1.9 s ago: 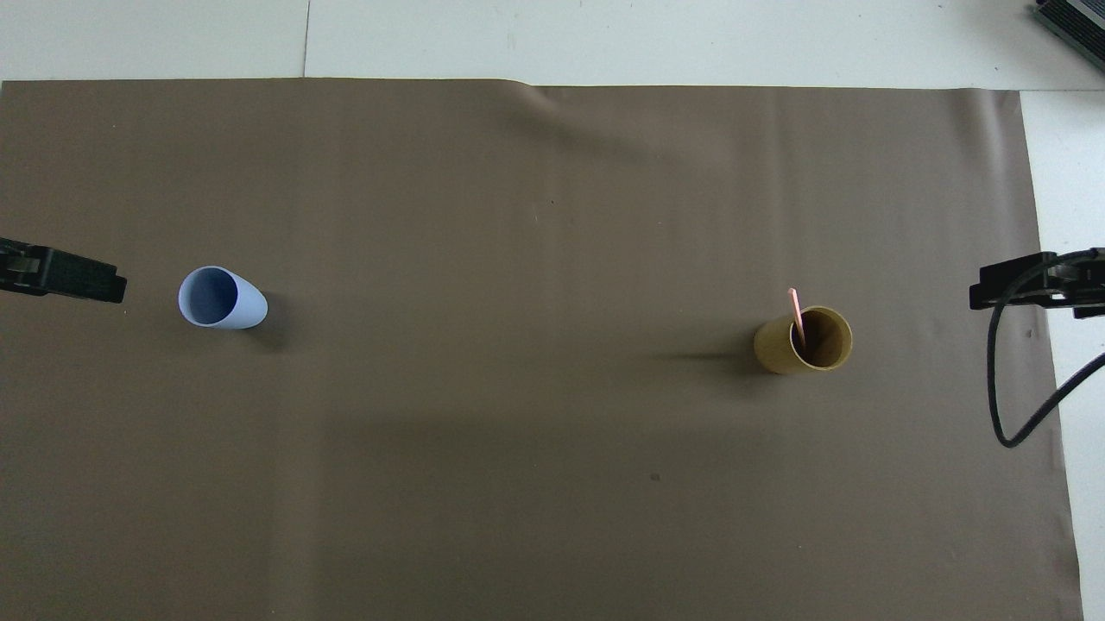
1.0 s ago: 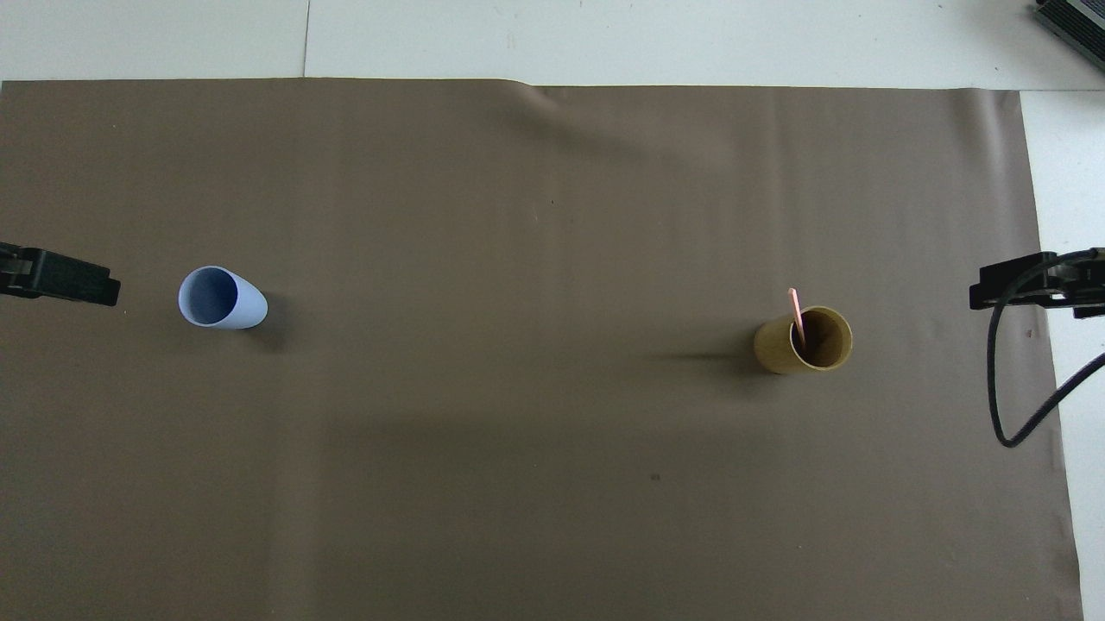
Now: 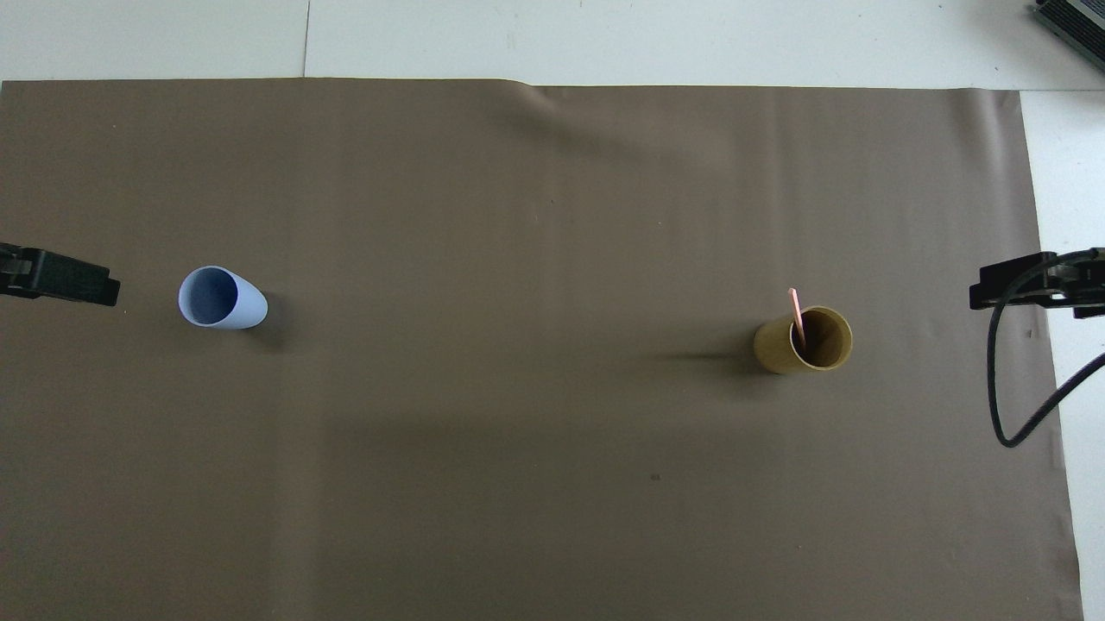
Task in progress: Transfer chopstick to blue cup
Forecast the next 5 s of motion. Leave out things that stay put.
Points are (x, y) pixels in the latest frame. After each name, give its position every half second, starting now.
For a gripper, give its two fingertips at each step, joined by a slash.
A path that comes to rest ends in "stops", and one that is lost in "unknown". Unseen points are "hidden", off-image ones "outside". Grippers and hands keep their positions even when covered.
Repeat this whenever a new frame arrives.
blue cup: (221, 298) (221, 298) (221, 298) (221, 298) (221, 298) (234, 299) (341, 307) (449, 330) (540, 374) stops
left gripper: (119, 285)/(116, 302) (110, 282)/(106, 299) (115, 274)/(111, 290) (169, 271)/(165, 285) (207, 280)/(203, 294) (228, 284)/(224, 296) (340, 293)/(337, 305) (456, 317)/(454, 330) (557, 361)/(555, 374) (534, 348)/(534, 362) (402, 317)/(400, 334)
right gripper: (970, 305)/(970, 288) (970, 305)/(970, 288) (970, 305)/(970, 288) (970, 305)/(970, 288) (970, 305)/(970, 288) (970, 305)/(970, 288) (966, 306)/(965, 289) (962, 307)/(961, 290) (952, 304)/(950, 286) (895, 286)/(891, 269) (790, 288)/(791, 264)

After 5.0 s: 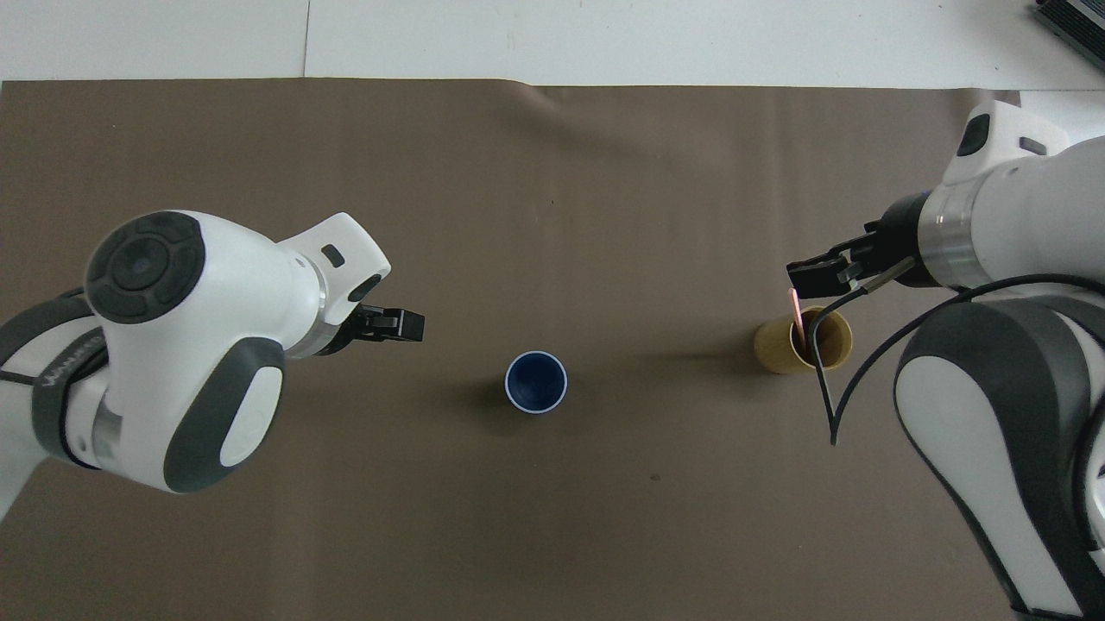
pink chopstick: (799, 324) (799, 324) (799, 324) (801, 322) (804, 321) (817, 314) (792, 311) (719, 315) (562, 314) (551, 300) (549, 322)
left gripper: (423, 319)/(421, 336) (221, 299)/(216, 316) (124, 287)/(119, 306) (98, 296)/(93, 315) (103, 305)/(98, 324) (106, 313)/(101, 331) (117, 317)/(112, 335) (128, 318)/(123, 337) (127, 321)/(122, 340) (115, 321)/(110, 340) (114, 321)/(110, 340)
right gripper: (793, 286)/(787, 267) (769, 302)/(816, 240) (765, 320)/(801, 262) (784, 303)/(800, 281) (792, 298)/(802, 286) (808, 284)/(817, 273) (780, 284)/(781, 271) (700, 286)/(696, 270) (537, 276)/(536, 259) (521, 270)/(521, 252) (516, 290)/(516, 273)

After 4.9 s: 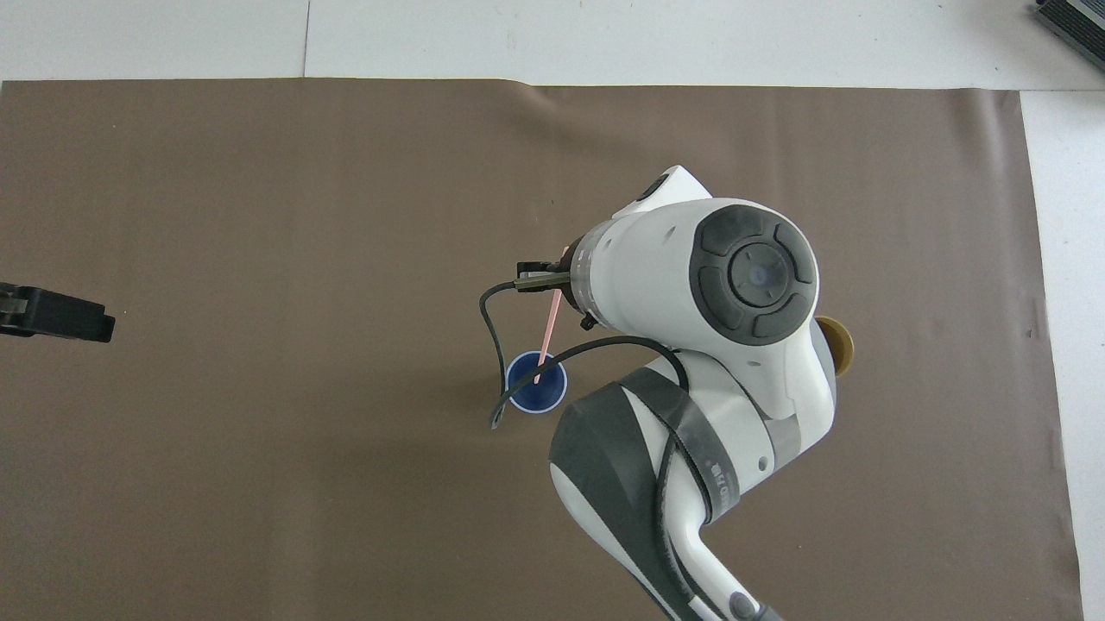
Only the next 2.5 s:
pink chopstick: (551, 316) (542, 341) (549, 350) stops
right gripper: (520, 283)/(520, 266) (506, 313)/(505, 297) (499, 317)/(503, 297) (518, 298)/(517, 279) (643, 258)/(643, 238) (793, 237)/(794, 212)

